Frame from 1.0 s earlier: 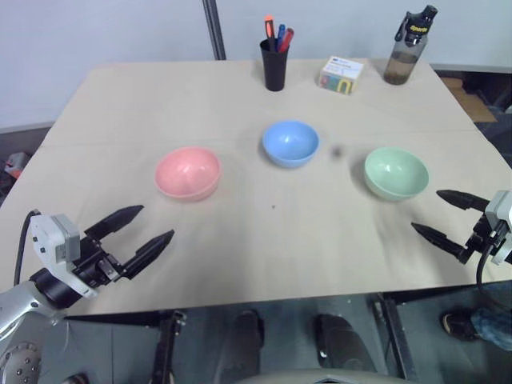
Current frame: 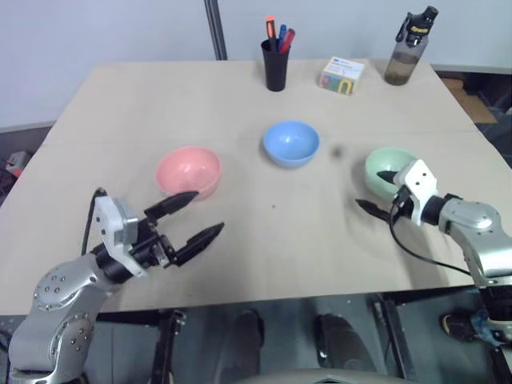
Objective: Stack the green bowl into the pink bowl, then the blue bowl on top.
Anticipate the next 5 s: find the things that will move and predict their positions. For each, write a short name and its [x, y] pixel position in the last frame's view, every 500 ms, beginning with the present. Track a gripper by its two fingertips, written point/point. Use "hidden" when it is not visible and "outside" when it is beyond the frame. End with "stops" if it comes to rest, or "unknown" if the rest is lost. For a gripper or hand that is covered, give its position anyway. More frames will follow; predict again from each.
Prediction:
pink bowl: [188, 174] [188, 174] [180, 169] [256, 188] [274, 194] [272, 195] [270, 196] [269, 197] stops
green bowl: [396, 174] [396, 174] [396, 174] [396, 174] [393, 173] [389, 169] [323, 178] [268, 192] stops
blue bowl: [290, 144] [290, 144] [290, 144] [290, 144] [286, 144] [286, 144] [286, 144] [286, 144] [282, 144] [280, 143] [281, 148]
left gripper: [199, 192]/[225, 222] [181, 179]/[218, 197] [190, 183]/[200, 190] [265, 211]/[270, 217] [272, 191]/[281, 220] [220, 192]/[239, 227] [212, 193]/[234, 224] [203, 194]/[228, 222] [198, 201]/[226, 229] [184, 212]/[217, 238] [188, 204]/[219, 232]
right gripper: [376, 174]/[355, 200] [334, 176]/[319, 213] [334, 181]/[318, 217] [342, 182]/[325, 218] [366, 178]/[342, 209] [378, 173]/[364, 186] [314, 187]/[305, 200] [262, 198]/[258, 218] [298, 138]/[294, 172] [282, 158]/[282, 167] [285, 169]/[282, 179]

